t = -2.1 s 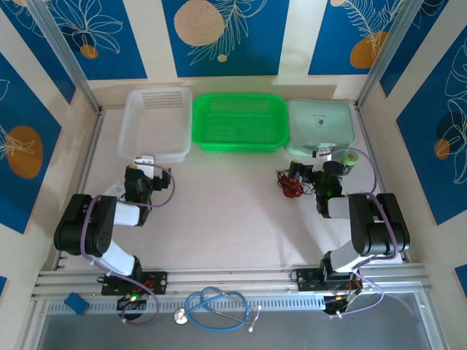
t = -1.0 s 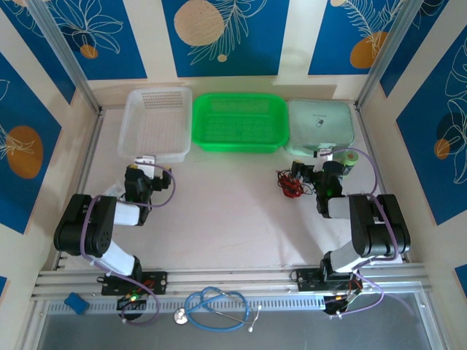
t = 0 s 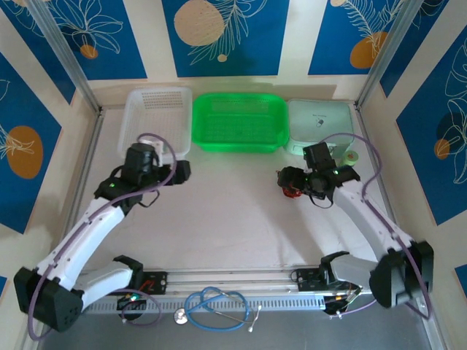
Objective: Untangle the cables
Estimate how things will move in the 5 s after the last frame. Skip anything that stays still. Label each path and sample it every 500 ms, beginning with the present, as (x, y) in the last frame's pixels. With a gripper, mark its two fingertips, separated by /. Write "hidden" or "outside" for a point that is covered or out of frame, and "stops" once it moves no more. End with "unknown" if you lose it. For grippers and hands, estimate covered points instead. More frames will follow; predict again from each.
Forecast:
tangled red and black cables: (293, 184) (288, 185) (271, 188) (229, 201) (220, 204) (224, 202) (228, 201) (239, 196) (232, 197) (221, 202) (220, 204)
robot's left gripper: (159, 167)/(185, 166) (191, 180)/(217, 185) (184, 175)/(210, 183) (173, 180)/(199, 188) (183, 203)/(199, 207) (199, 203)/(221, 204) (223, 196)/(224, 197) (240, 194)/(240, 194) (223, 195)/(224, 195) (214, 198)/(214, 198) (204, 187)/(221, 201)
robot's right gripper: (285, 181)/(310, 188) (282, 182)/(300, 186) (269, 186)/(269, 186) (219, 202)/(220, 202) (219, 190)/(238, 193) (236, 195)/(253, 201) (252, 197)/(267, 204) (261, 192)/(274, 200) (261, 191)/(270, 207) (231, 178)/(243, 198) (221, 193)/(235, 209)

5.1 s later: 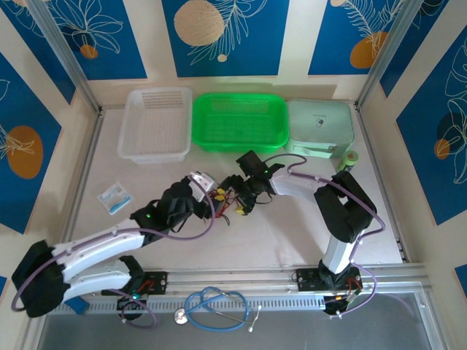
tangled red and black cables: (220, 204) (215, 205) (217, 196) (227, 189) (232, 186) (231, 184) (230, 189) (230, 193) (231, 193) (232, 193) (237, 198)
robot's left gripper: (201, 182)/(220, 196) (186, 179)/(208, 189) (180, 189)/(203, 196) (189, 184)/(210, 188) (208, 184)/(222, 195) (217, 182)/(229, 199) (222, 182)/(222, 183) (215, 200)/(216, 200) (210, 201)/(211, 201) (217, 203)/(217, 203) (227, 203)/(227, 203)
robot's right gripper: (222, 193)/(237, 209) (216, 194)/(227, 204) (223, 191)/(223, 192) (230, 180)/(231, 179) (236, 175)/(237, 175) (236, 171)/(236, 171) (239, 170)/(239, 170) (240, 192)/(240, 193) (248, 190)/(264, 205) (236, 161)/(254, 177) (231, 193)/(250, 201)

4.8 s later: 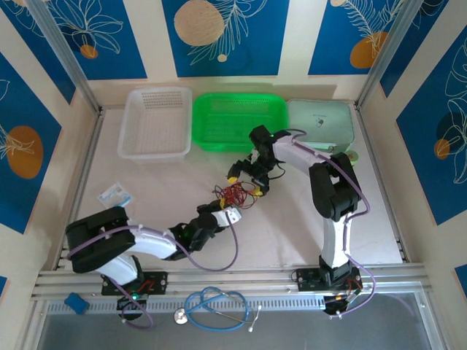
tangled red and black cables: (236, 195) (240, 203) (240, 198) (249, 203) (249, 201) (246, 199) (239, 196) (233, 198) (235, 208) (242, 206) (247, 206)
robot's left gripper: (223, 201)/(224, 202) (231, 202)/(231, 203) (220, 197)/(221, 198) (189, 181)/(214, 199) (213, 182)/(235, 196) (229, 189)/(240, 198) (216, 186)/(217, 186) (212, 189)/(213, 189) (212, 200)/(213, 200) (210, 203)/(211, 204) (209, 202)/(217, 205)
robot's right gripper: (232, 184)/(251, 194) (242, 201)/(248, 204) (248, 194)/(249, 195) (258, 197)/(259, 198) (257, 197)/(258, 197) (256, 198)/(258, 198) (273, 203)/(281, 207) (254, 186)/(271, 192) (236, 192)/(247, 196) (270, 194)/(270, 194) (283, 193)/(290, 194)

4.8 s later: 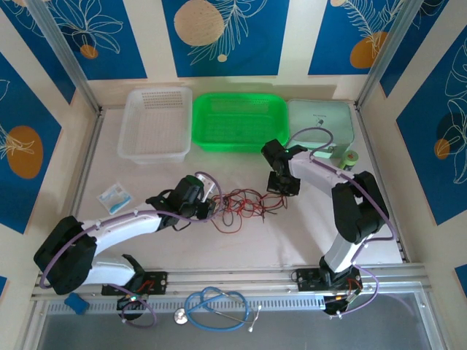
robot's left gripper: (210, 203)/(213, 204) (209, 197)/(221, 204) (215, 199)/(227, 206) (203, 197)/(203, 197) (194, 180)/(195, 181) (181, 195)/(197, 201) (191, 187)/(207, 192) (199, 202)/(207, 204) (184, 199)/(192, 200) (213, 178)/(230, 189) (254, 188)/(266, 202)
robot's right gripper: (284, 193)/(284, 193) (269, 188)/(287, 191) (248, 197)/(264, 199) (266, 203)/(266, 203) (274, 195)/(274, 195) (278, 202)/(284, 203) (250, 187)/(263, 189) (229, 192)/(232, 193) (241, 188)/(247, 190) (271, 186)/(281, 191) (280, 204)/(289, 210)

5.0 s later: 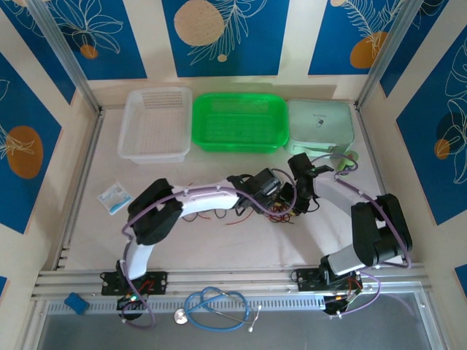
tangled red and black cables: (247, 203) (242, 201) (243, 202) (245, 202) (246, 203) (246, 203) (246, 203) (247, 201) (247, 200) (247, 196) (247, 194)
robot's left gripper: (254, 189)/(266, 201) (238, 182)/(238, 182) (222, 181)/(222, 181) (216, 175)/(225, 180) (219, 164)/(236, 173) (197, 171)/(216, 180) (194, 170)/(214, 179) (193, 170)/(212, 179) (191, 175)/(211, 184) (202, 174)/(220, 184) (191, 175)/(209, 183)
robot's right gripper: (280, 204)/(289, 210) (294, 206)/(296, 208) (302, 210)/(304, 211) (296, 202)/(307, 207) (279, 194)/(292, 198) (251, 181)/(265, 184) (252, 182)/(258, 183) (255, 180)/(255, 180) (253, 158)/(253, 158) (255, 136)/(256, 136) (256, 132)/(256, 132)

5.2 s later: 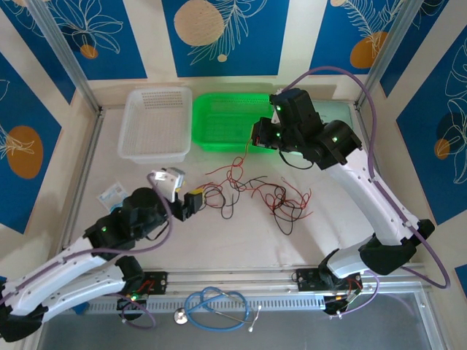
tangled red and black cables: (247, 193) (247, 193) (247, 193) (247, 193) (243, 190) (243, 188) (244, 187) (244, 185) (245, 183) (246, 181) (247, 179)
robot's left gripper: (186, 181)/(202, 189) (227, 201)/(237, 217) (234, 176)/(250, 190) (234, 163)/(244, 167) (218, 183)/(218, 183) (206, 191)/(206, 191) (201, 171)/(227, 187) (220, 171)/(242, 191) (247, 166)/(268, 185) (235, 169)/(243, 174) (212, 184)/(222, 189)
robot's right gripper: (257, 132)/(257, 132) (257, 132)/(257, 132) (254, 134)/(255, 134) (257, 135)/(257, 136) (276, 114)/(276, 114) (298, 97)/(298, 97) (299, 88)/(299, 88) (301, 74)/(301, 74) (301, 67)/(301, 67) (318, 56)/(318, 56) (345, 37)/(345, 37)

